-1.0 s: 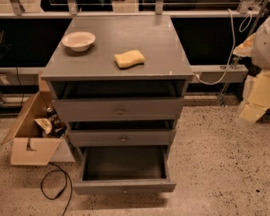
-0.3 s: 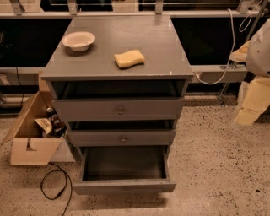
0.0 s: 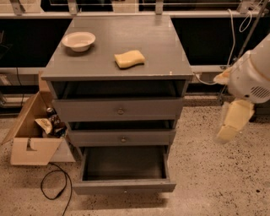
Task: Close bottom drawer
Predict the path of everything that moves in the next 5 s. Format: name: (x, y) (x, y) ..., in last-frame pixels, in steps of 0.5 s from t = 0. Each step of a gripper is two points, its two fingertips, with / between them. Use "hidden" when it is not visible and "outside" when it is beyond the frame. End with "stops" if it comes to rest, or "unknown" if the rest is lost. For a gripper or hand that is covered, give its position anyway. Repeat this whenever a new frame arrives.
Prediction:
robot gripper: (213, 80)/(218, 141) (187, 109)/(190, 160) (178, 121)/(183, 167) (178, 126)/(183, 171) (177, 135)/(182, 178) (175, 146)/(181, 186) (173, 157)/(180, 195) (169, 162)/(177, 200) (164, 170)/(174, 207) (163, 183)/(169, 205) (163, 197)/(165, 200)

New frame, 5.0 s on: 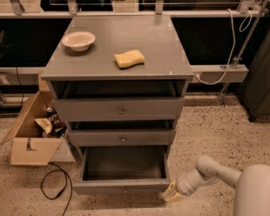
grey wooden drawer: (125, 169) (125, 169) (125, 169) (125, 168) (125, 166) (125, 164) (125, 163) (125, 159) (125, 155) (125, 152) (125, 150)
robot gripper: (163, 197)/(165, 200) (163, 198)/(165, 201) (163, 200)/(165, 204) (161, 195)/(162, 199) (159, 191)/(161, 195) (157, 189)/(159, 192) (156, 186)/(157, 189) (154, 178)/(155, 182) (153, 173)/(154, 175) (153, 169)/(154, 172) (153, 165)/(154, 168)

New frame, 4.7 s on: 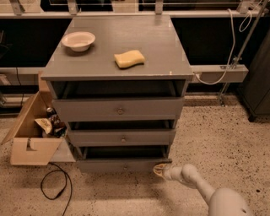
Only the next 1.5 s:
grey wooden drawer: (125, 151) (125, 149) (125, 147) (124, 145)
robot gripper: (153, 168)/(154, 171) (153, 164)/(154, 167) (153, 159)/(154, 162) (153, 157)/(154, 159)

